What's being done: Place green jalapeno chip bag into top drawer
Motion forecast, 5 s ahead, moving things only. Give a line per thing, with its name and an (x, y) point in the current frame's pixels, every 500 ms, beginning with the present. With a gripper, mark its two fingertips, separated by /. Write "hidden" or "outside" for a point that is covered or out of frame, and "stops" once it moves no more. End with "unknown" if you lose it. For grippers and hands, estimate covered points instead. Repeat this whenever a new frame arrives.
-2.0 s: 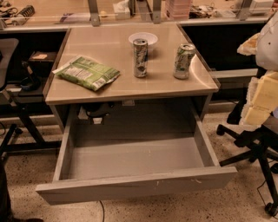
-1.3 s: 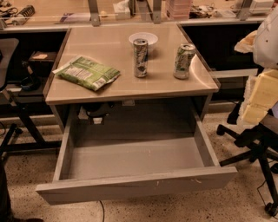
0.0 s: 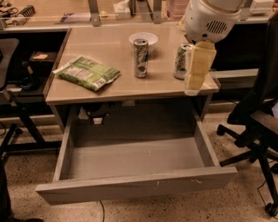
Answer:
gripper with yellow fingers: (192, 93)/(190, 78) (160, 87)/(159, 72) (128, 81)/(127, 66) (118, 82)/(117, 66) (108, 82)/(107, 67) (112, 80)/(110, 65) (116, 77)/(115, 62) (112, 78)/(110, 64) (101, 84)/(99, 68) (94, 83)/(92, 68) (93, 84)/(91, 68)

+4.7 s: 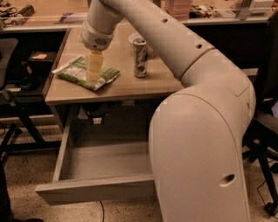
green jalapeno chip bag: (86, 73) (86, 73) (86, 73) (86, 73) (86, 72) (85, 71) (85, 69) (86, 67) (87, 64) (87, 65) (87, 67)
gripper with yellow fingers: (92, 83)/(90, 68) (94, 85)/(91, 68) (96, 85)/(90, 68) (96, 86)/(89, 68) (93, 84)/(88, 69) (89, 80)/(87, 70) (88, 77)/(86, 71) (88, 72)/(86, 68) (89, 68)/(88, 64) (89, 70)/(88, 66) (89, 71)/(87, 67)

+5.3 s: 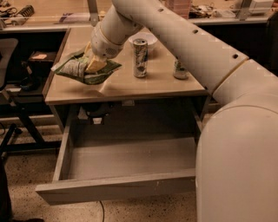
green jalapeno chip bag: (86, 68) (95, 73) (101, 83) (106, 94) (112, 108) (117, 125) (119, 134) (119, 139) (119, 143) (118, 146) (118, 148)
gripper with yellow fingers: (89, 72)/(87, 69) (96, 79)/(94, 74) (101, 88)/(100, 83) (106, 98)/(104, 93) (111, 113)/(109, 108) (117, 129)/(115, 124) (119, 139)/(117, 134) (119, 143)/(117, 139) (119, 147)/(117, 143) (119, 153)/(117, 142) (119, 160)/(116, 142)

